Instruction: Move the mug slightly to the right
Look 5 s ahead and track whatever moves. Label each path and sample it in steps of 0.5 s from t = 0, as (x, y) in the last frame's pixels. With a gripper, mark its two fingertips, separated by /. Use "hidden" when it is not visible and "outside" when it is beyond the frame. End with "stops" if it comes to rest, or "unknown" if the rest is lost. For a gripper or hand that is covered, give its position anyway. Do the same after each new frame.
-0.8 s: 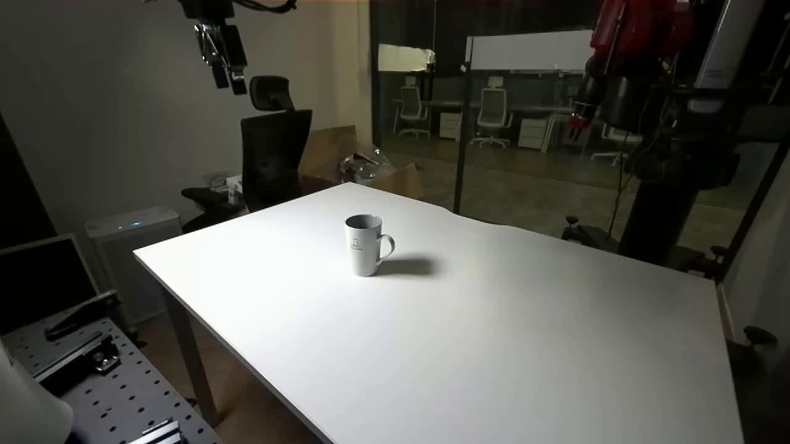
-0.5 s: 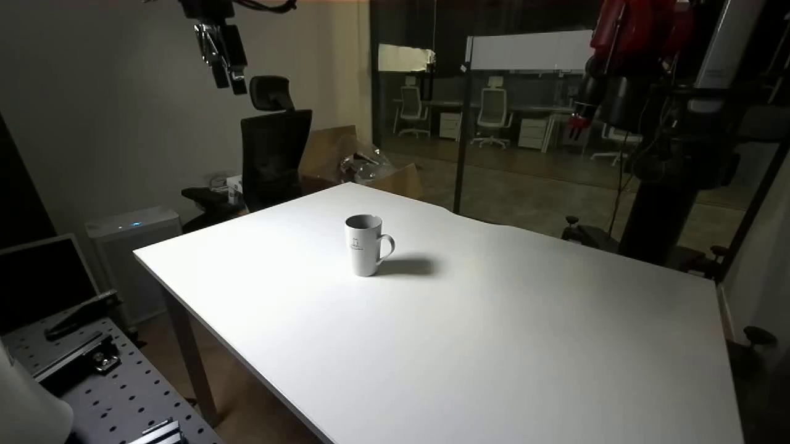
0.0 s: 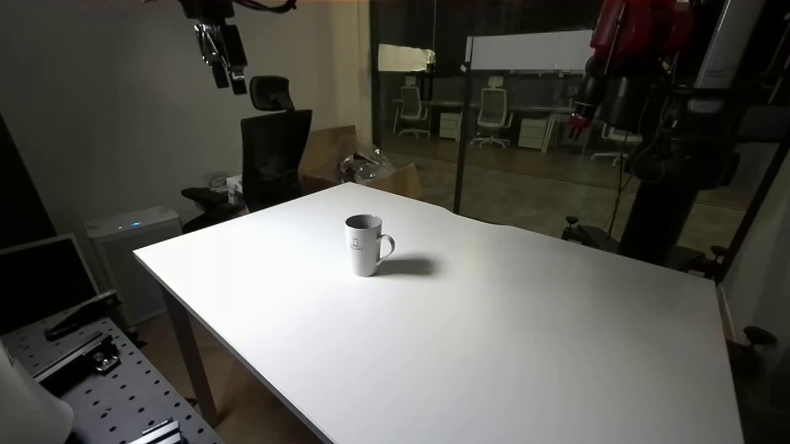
gripper: (242, 92)/(225, 85) (257, 88)/(240, 80) (325, 118)/(312, 107) (347, 152)/(338, 139) (365, 175)/(357, 163) (373, 201)/(362, 192) (375, 202)/(363, 193) (367, 211)/(354, 203) (367, 220)/(352, 211) (367, 228)/(356, 221) (364, 227)/(360, 224)

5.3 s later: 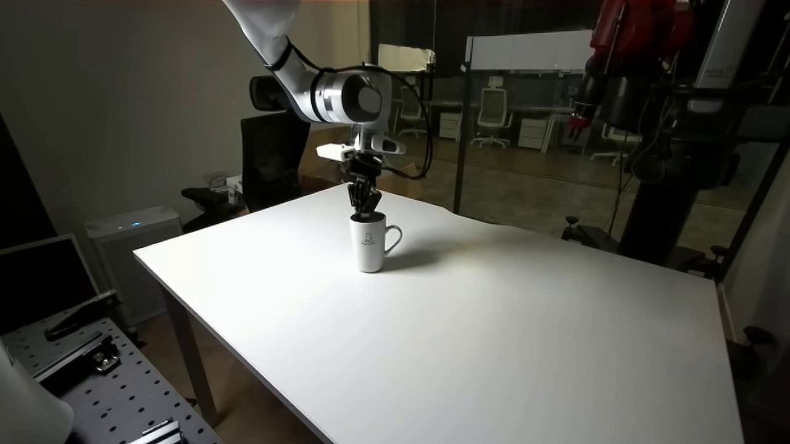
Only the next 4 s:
white mug: (372, 242) (397, 233) (421, 226) (429, 234) (429, 249) stops
gripper: (362, 226)/(361, 225) (386, 219)/(384, 218) (415, 207)/(413, 206) (422, 213)/(420, 212) (420, 233)/(419, 231) (420, 235)/(419, 234) (424, 236)/(418, 230) (429, 230)/(416, 217) (415, 199)/(402, 187)

